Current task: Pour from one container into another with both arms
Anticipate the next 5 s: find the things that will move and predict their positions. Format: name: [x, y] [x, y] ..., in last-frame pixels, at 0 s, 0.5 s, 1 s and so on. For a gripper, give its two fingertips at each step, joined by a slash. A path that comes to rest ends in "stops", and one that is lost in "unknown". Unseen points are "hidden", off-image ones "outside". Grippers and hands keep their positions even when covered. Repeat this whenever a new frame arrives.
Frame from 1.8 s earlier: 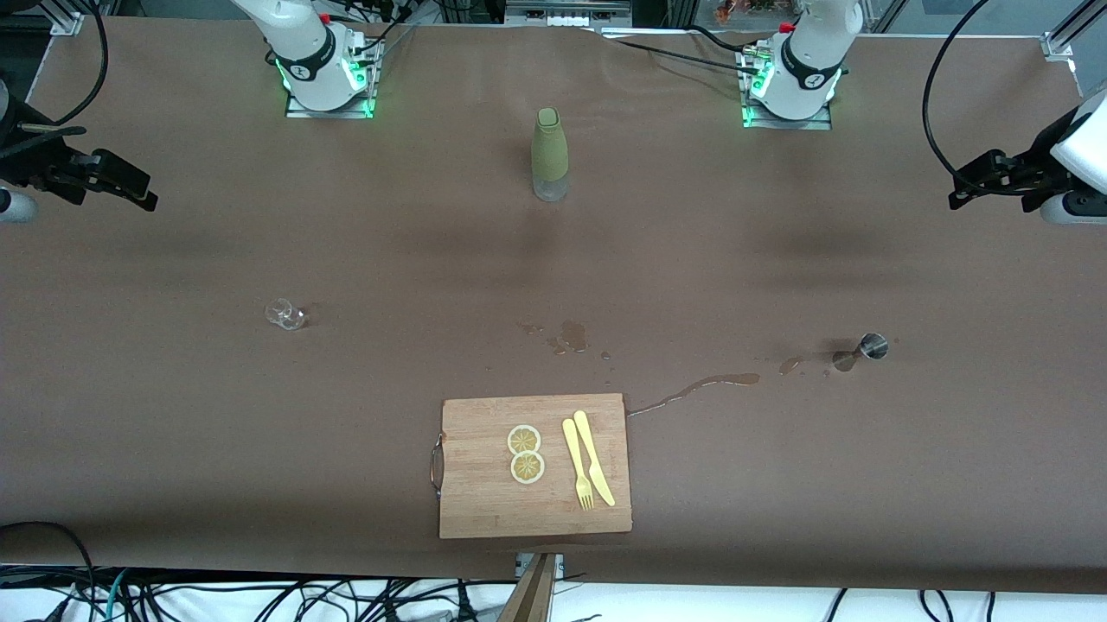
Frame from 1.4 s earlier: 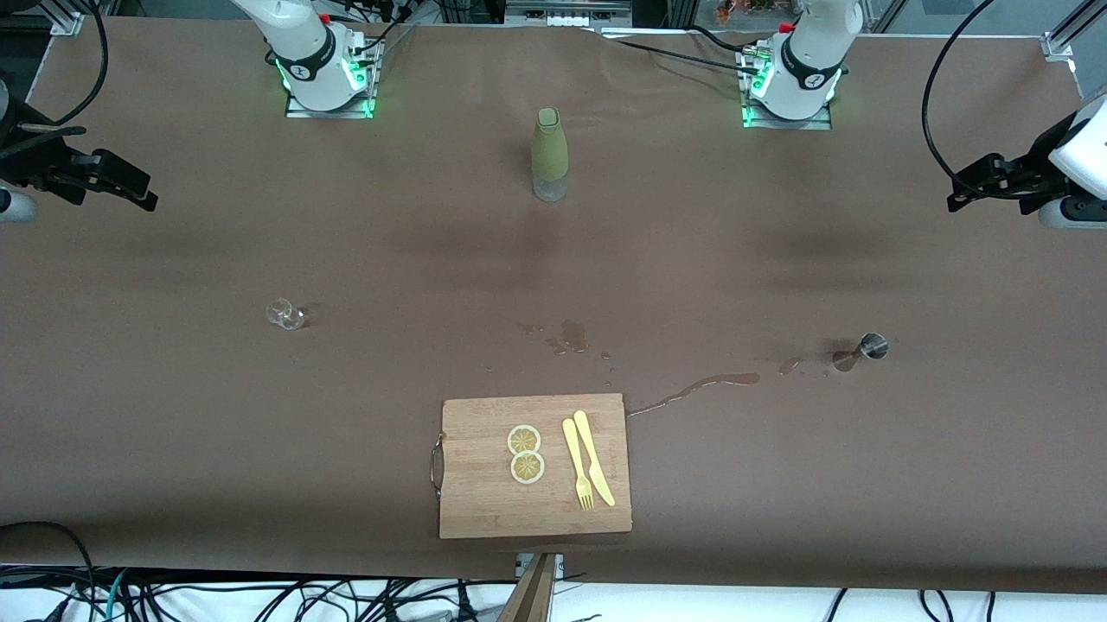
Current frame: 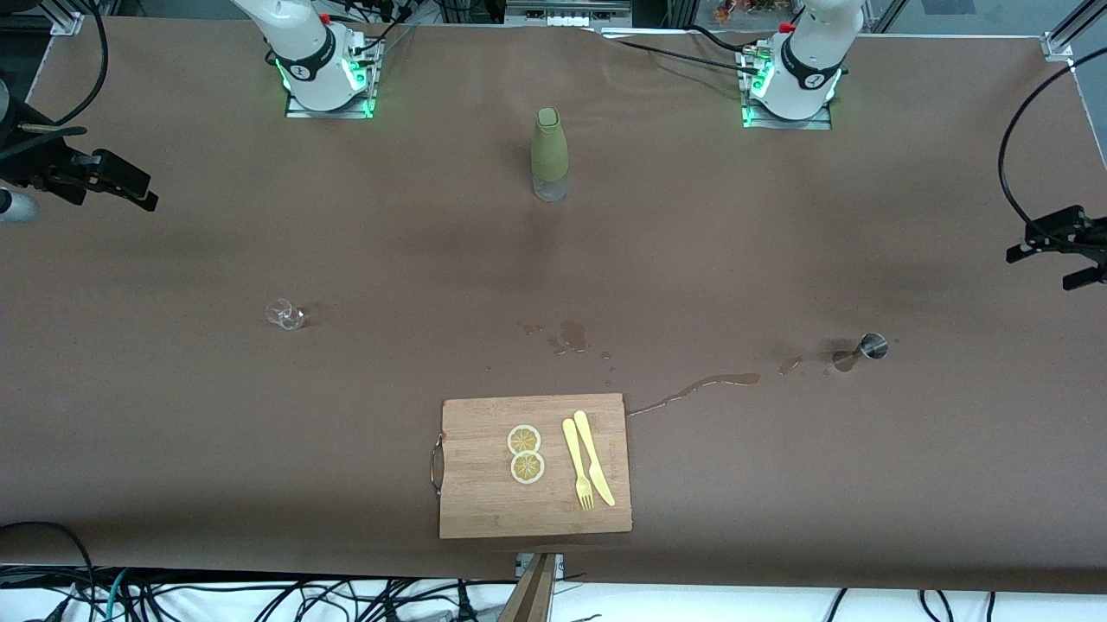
steel jigger: [860, 352] [860, 352] [860, 352] [860, 352] [860, 352] [860, 352] [860, 352] [860, 352] [860, 352] [849, 353] [836, 356]
robot's left gripper: [1008, 257]/[1060, 281] [1007, 292]/[1047, 325] [989, 309]/[1019, 348] [961, 328]/[985, 370] [921, 340]/[940, 386] [889, 349]/[908, 395] [867, 343]/[883, 389] [844, 341]/[855, 386] [827, 345]/[834, 378] [825, 356]/[826, 360] [813, 358]/[814, 363]
robot's right gripper: [84, 199]/[150, 205] [84, 199]/[151, 205] [94, 196]/[160, 201] [128, 211]/[190, 200] [151, 232]/[203, 206] [167, 265]/[203, 225] [177, 291]/[195, 244] [191, 307]/[199, 258] [228, 322]/[230, 273] [251, 333]/[255, 286] [264, 336]/[269, 291]

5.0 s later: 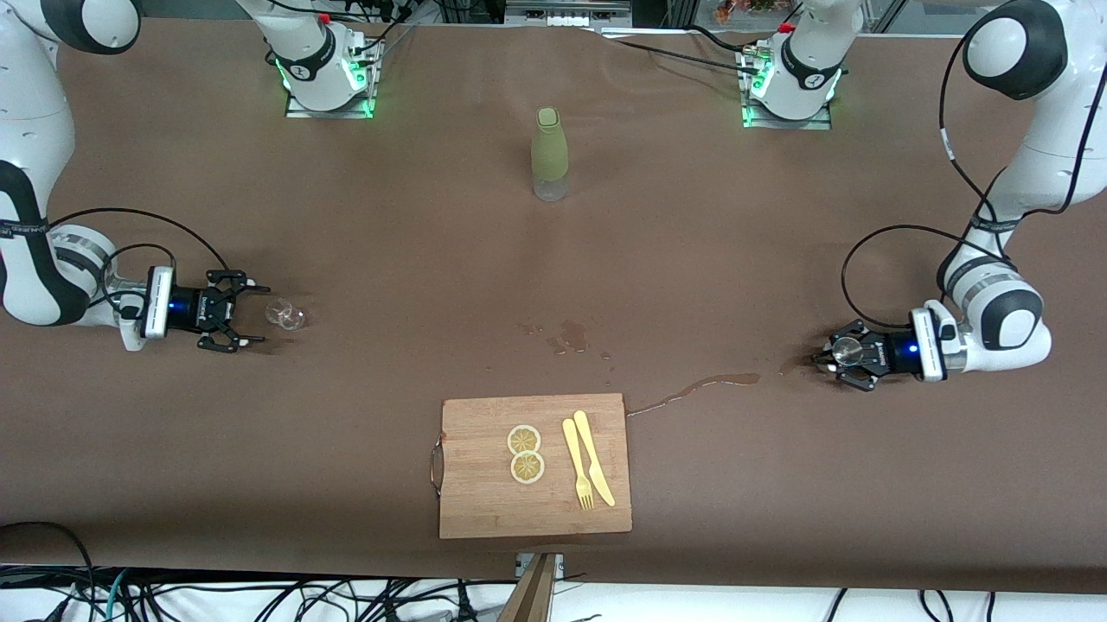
small clear glass cup: [285, 314] [285, 314] [285, 314] [287, 316] [298, 327] [326, 343] [372, 356] [427, 357] [476, 348] [505, 337] [528, 326]
steel jigger: [835, 356] [771, 359] [710, 361] [662, 359] [631, 354] [617, 350] [614, 349] [601, 342] [571, 328] [555, 322] [556, 324]
robot's left gripper: [810, 358]/[810, 363] [741, 358]/[741, 362] [675, 359]/[675, 364] [632, 358]/[632, 362] [604, 354]/[605, 358] [594, 351]/[594, 355] [592, 351]/[592, 355] [590, 346]/[590, 351] [559, 330]/[559, 334] [539, 326]/[539, 330] [540, 328]/[541, 332]
robot's right gripper: [264, 336]/[269, 291] [277, 337]/[281, 292] [289, 336]/[291, 294] [297, 327]/[298, 304] [309, 336]/[309, 313] [343, 354]/[340, 328] [385, 366]/[383, 339] [444, 367]/[448, 341] [482, 357]/[492, 332] [502, 349]/[514, 325] [509, 342]/[521, 318]

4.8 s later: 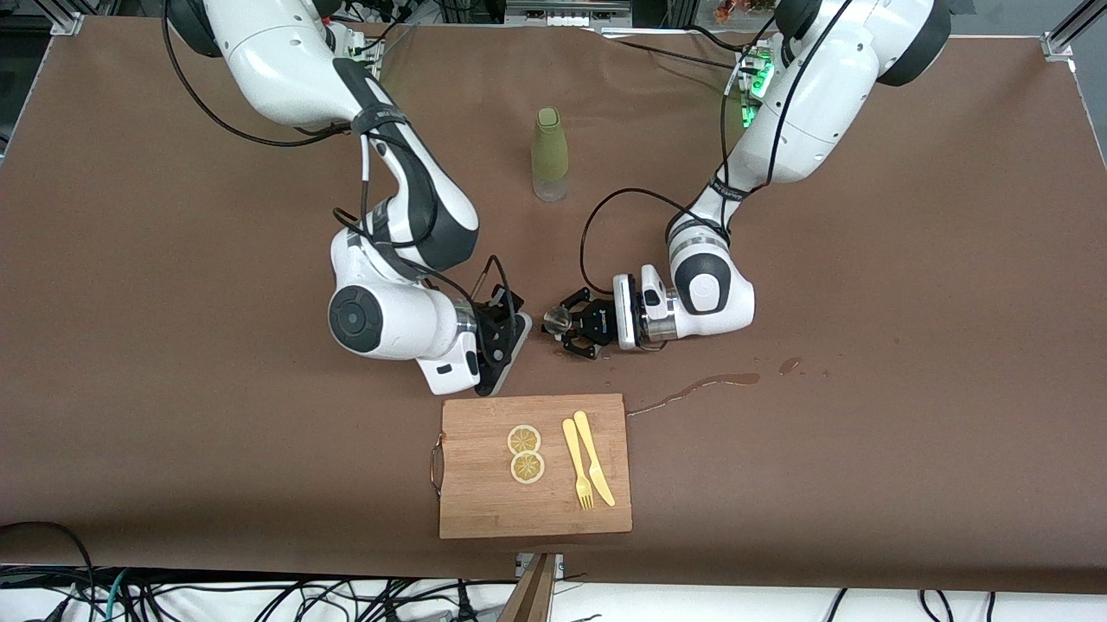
small clear glass cup: [515, 330] [545, 321] hidden hidden hidden hidden hidden hidden hidden [481, 339] [416, 337]
steel jigger: [555, 323] [557, 325] hidden hidden hidden hidden hidden hidden hidden [605, 375] [678, 391]
robot's left gripper: [540, 327]/[541, 332] [541, 330]/[541, 335] [540, 333]/[540, 338] [539, 337]/[539, 341] [538, 337]/[538, 342] [536, 336]/[537, 341] [534, 334]/[534, 339] [532, 332]/[532, 337] [534, 335]/[534, 339] [562, 363]/[563, 368] [648, 405]/[650, 410]
robot's right gripper: [506, 344]/[519, 321] [514, 336]/[526, 312] [521, 327]/[533, 303] [524, 322]/[535, 298] [524, 321]/[535, 297] [523, 324]/[533, 300] [526, 324]/[537, 301] [526, 325]/[538, 302] [517, 330]/[530, 305] [493, 349]/[502, 322] [416, 357]/[416, 329]

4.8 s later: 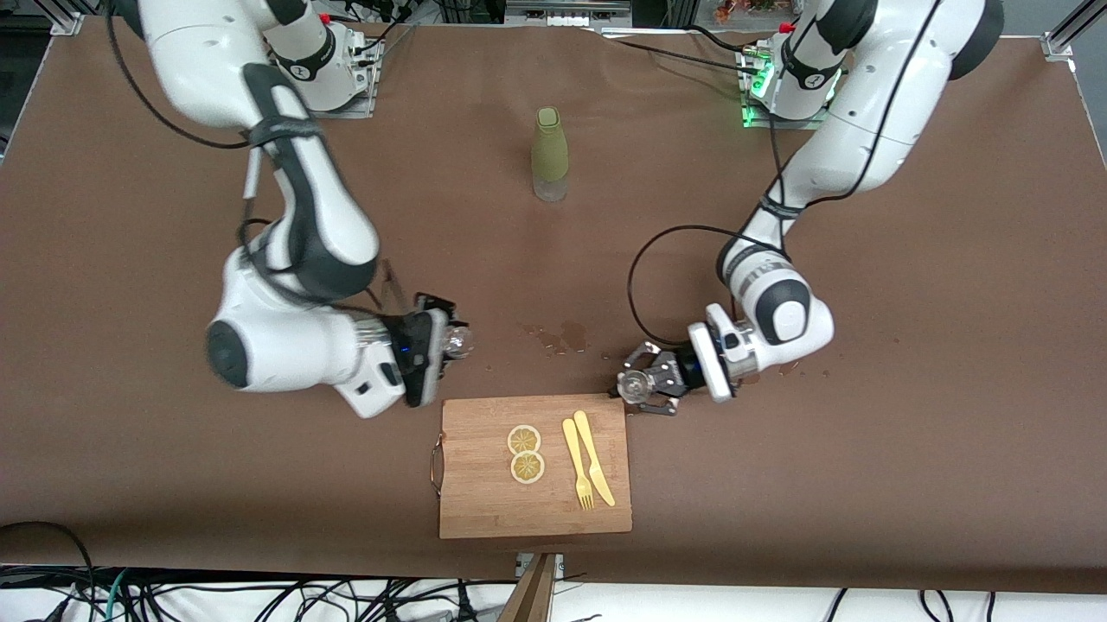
small clear glass cup: [455, 340] [361, 333] [316, 309] [293, 299] stops
steel jigger: [631, 387] [744, 396] [856, 374] [898, 363] [887, 361] [884, 358] stops
robot's left gripper: [609, 394]/[611, 398] [713, 405]/[715, 410] [820, 377]/[822, 382] [866, 368]/[868, 373] [857, 368]/[859, 372] [850, 365]/[853, 373] [846, 360]/[853, 378] [846, 351]/[859, 385] [858, 343]/[874, 387] [890, 327]/[904, 372] [946, 308]/[962, 355]
robot's right gripper: [456, 354]/[460, 326] [376, 345]/[371, 318] [336, 317]/[328, 293] [311, 305]/[303, 284] [304, 308]/[298, 287] [299, 317]/[288, 281] [264, 316]/[252, 276] [220, 317]/[207, 273] [195, 319]/[186, 269] [190, 313]/[191, 259] [182, 295]/[206, 243]

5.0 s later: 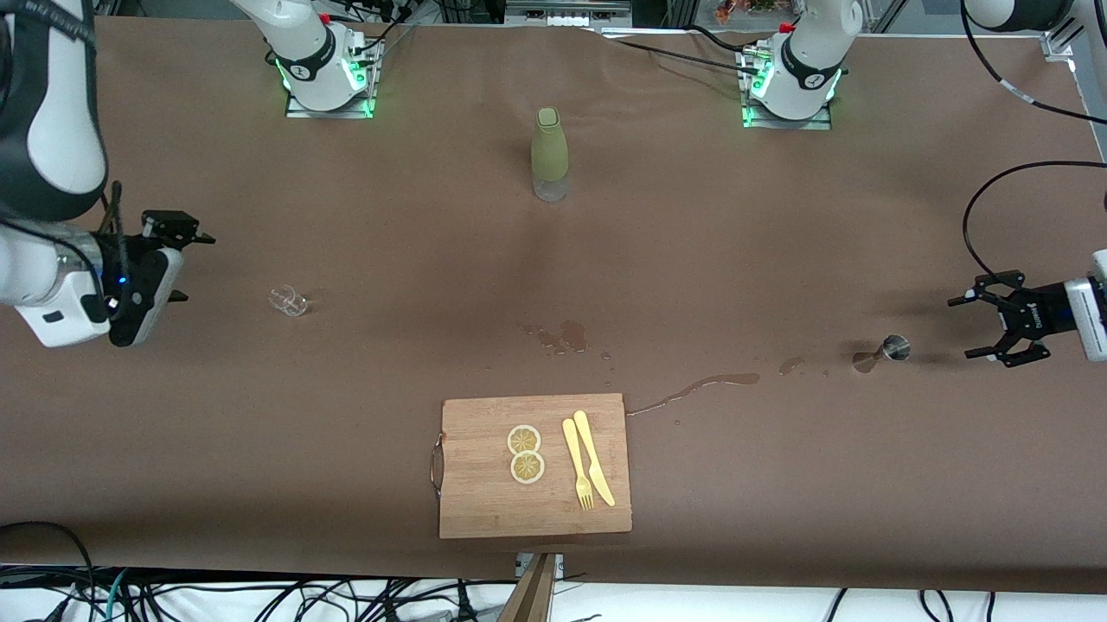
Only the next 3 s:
robot's left gripper: [948, 307]/[965, 354] [968, 291]/[987, 330] [951, 277]/[989, 294] [906, 246]/[962, 239] [941, 222]/[1006, 224] [957, 193]/[1027, 196] [944, 194]/[1013, 198]
robot's right gripper: [183, 293]/[208, 241] [190, 253]/[239, 217] [144, 213]/[204, 198] [89, 192]/[153, 196] [70, 207]/[138, 210] [59, 211]/[129, 213] [59, 211]/[129, 213]

